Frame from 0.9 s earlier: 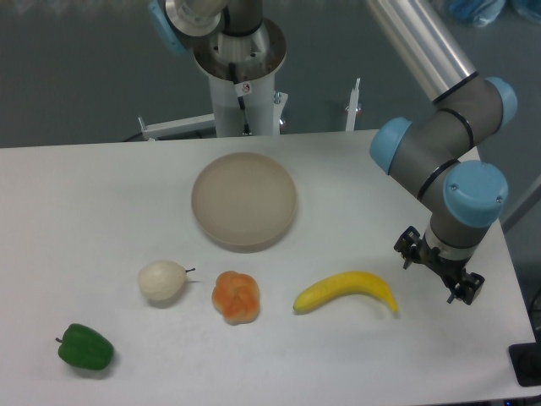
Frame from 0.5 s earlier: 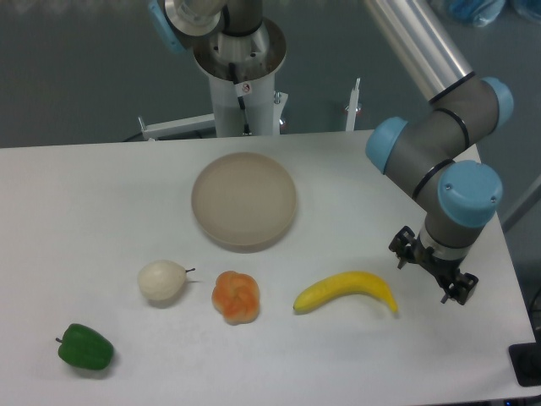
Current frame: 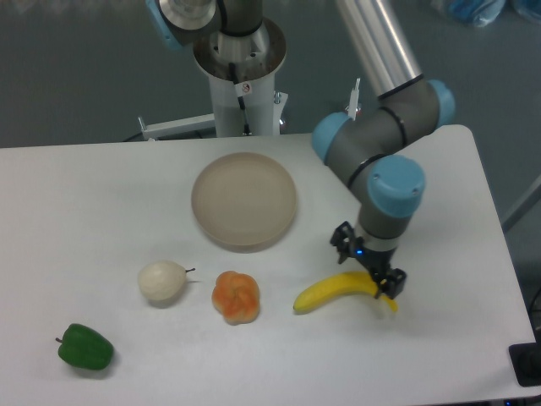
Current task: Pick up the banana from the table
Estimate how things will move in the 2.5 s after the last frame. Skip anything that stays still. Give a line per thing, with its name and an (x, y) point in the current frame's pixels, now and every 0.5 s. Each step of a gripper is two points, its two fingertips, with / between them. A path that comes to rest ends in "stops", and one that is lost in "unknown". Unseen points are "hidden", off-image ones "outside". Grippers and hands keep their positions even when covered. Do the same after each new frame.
yellow banana: (347, 289) (347, 289) (350, 287) (366, 280) (401, 271) (448, 262)
gripper: (380, 293)/(346, 262) (340, 301)/(310, 268) (331, 294)/(319, 281) (340, 291)/(332, 283) (383, 273)/(374, 264) (429, 264)/(420, 257)

